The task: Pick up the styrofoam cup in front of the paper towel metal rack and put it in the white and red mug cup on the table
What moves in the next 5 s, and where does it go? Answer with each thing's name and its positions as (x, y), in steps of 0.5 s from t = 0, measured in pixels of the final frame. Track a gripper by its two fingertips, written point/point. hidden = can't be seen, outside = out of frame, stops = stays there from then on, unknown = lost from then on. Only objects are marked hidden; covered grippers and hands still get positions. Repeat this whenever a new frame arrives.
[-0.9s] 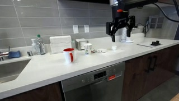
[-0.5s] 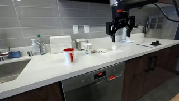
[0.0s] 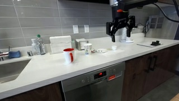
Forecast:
patterned white disposable cup: (88, 49) (88, 49) (88, 49) (88, 49) (88, 49) (88, 49) (88, 49) (88, 49) (87, 49) (87, 48) (86, 45)
gripper: (128, 37)/(114, 42) (123, 32)/(111, 35) (115, 32)/(103, 34) (100, 34)/(89, 35) (93, 35)/(84, 35) (93, 34)/(83, 34) (88, 35)/(80, 35) (87, 41)/(79, 42) (86, 44)/(80, 45) (84, 47)/(83, 47) (83, 42)/(83, 43)

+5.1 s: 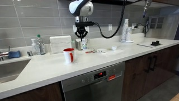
patterned white disposable cup: (85, 44) (79, 40) (73, 36) (73, 36) (71, 39) (70, 42) (69, 47) (69, 50) stops
gripper: (83, 41)/(82, 41) (75, 33)/(74, 33) (69, 32)/(69, 32) (69, 32)/(69, 32) (67, 35)/(67, 35) (66, 37)/(66, 37) (65, 41)/(65, 41) (68, 36)/(62, 37) (81, 27)/(69, 28) (97, 25)/(87, 26) (108, 27)/(99, 29)

